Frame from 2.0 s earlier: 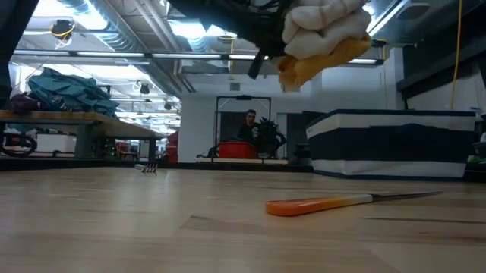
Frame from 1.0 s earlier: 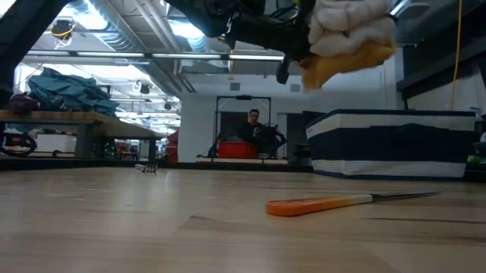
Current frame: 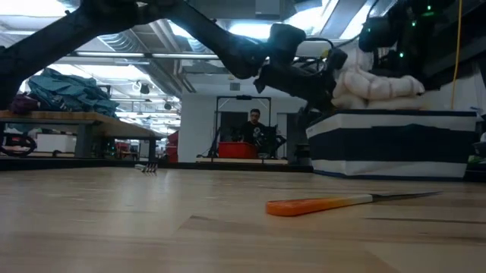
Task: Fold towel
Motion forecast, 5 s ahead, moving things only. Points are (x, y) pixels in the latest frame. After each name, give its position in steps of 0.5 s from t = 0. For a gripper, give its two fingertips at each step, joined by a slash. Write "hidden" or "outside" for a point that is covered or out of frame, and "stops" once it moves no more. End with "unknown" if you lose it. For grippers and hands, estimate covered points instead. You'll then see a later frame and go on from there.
folded white towel: (375, 91) (375, 100) (371, 102) (366, 111) (364, 116) (364, 117) hidden hidden hidden hidden hidden
navy and white striped basket: (390, 144) (392, 144) (390, 143) (391, 143) (391, 143) (391, 143) (390, 143) (388, 143) (385, 142) (381, 142) (377, 142)
robot's left gripper: (361, 93)/(361, 93) (353, 111)/(353, 111) (341, 119)/(348, 112) (329, 94)/(333, 89) (327, 71)/(329, 69) (353, 56)/(353, 55) (341, 118)/(341, 118) (341, 117)/(342, 117) (346, 103)/(346, 102) (350, 44)/(350, 44) outside
robot's right gripper: (393, 123)/(393, 123) (400, 145)/(400, 145) (398, 145)/(407, 144) (416, 147)/(428, 147) (424, 147)/(437, 147) (407, 109)/(420, 110) (377, 109)/(389, 112) (354, 131)/(366, 136) (355, 151)/(367, 155) (331, 118)/(342, 123) (320, 141)/(332, 144)

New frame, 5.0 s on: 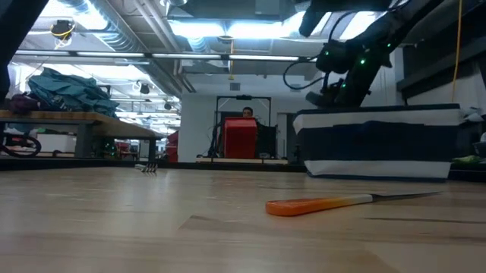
navy and white striped basket: (377, 142) (367, 142) (365, 143) (364, 142) (360, 142) (356, 142) (357, 142) (358, 142) (353, 142) (342, 142) (331, 142)
robot's right gripper: (320, 141)/(332, 144) (314, 138)/(325, 142) (314, 112)/(324, 119) (308, 140)/(319, 144) (305, 149)/(316, 153) (318, 119)/(329, 123) (348, 140)/(359, 143) (355, 156)/(366, 157) (324, 112)/(335, 115) (302, 136)/(312, 139) (280, 151)/(290, 155)

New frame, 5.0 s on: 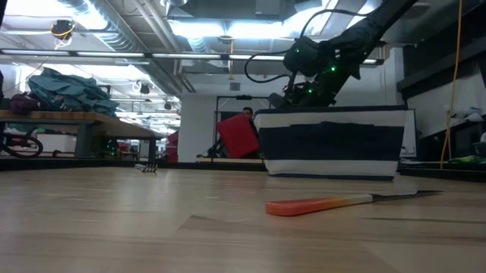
navy and white striped basket: (331, 142) (333, 143) (333, 143) (333, 143) (333, 143) (333, 143) (333, 143) (327, 143) (322, 143) stops
robot's left gripper: outside outside outside outside outside outside (145, 57)/(145, 57) (143, 88)/(143, 88) (133, 112)/(133, 112) (137, 117)/(137, 117) (126, 137)/(125, 137)
robot's right gripper: (280, 151)/(290, 155) (275, 103)/(285, 109) (286, 14)/(290, 27) outside outside (399, 0)/(398, 15) (370, 48)/(367, 65) (365, 74)/(361, 91) (366, 100)/(364, 114) (363, 111)/(364, 124) (364, 111)/(364, 123)

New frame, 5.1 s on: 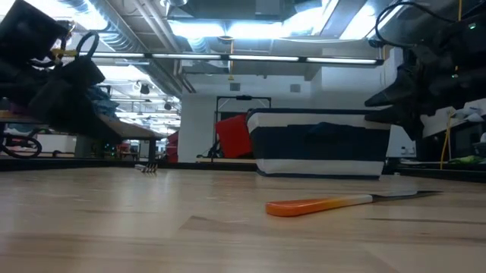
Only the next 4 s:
robot's left gripper: (122, 143)/(122, 143) (126, 122)/(126, 122) (130, 75)/(130, 75) (129, 64)/(129, 64) stops
robot's right gripper: (365, 108)/(365, 121) (375, 84)/(371, 99) (379, 66)/(373, 82) stops

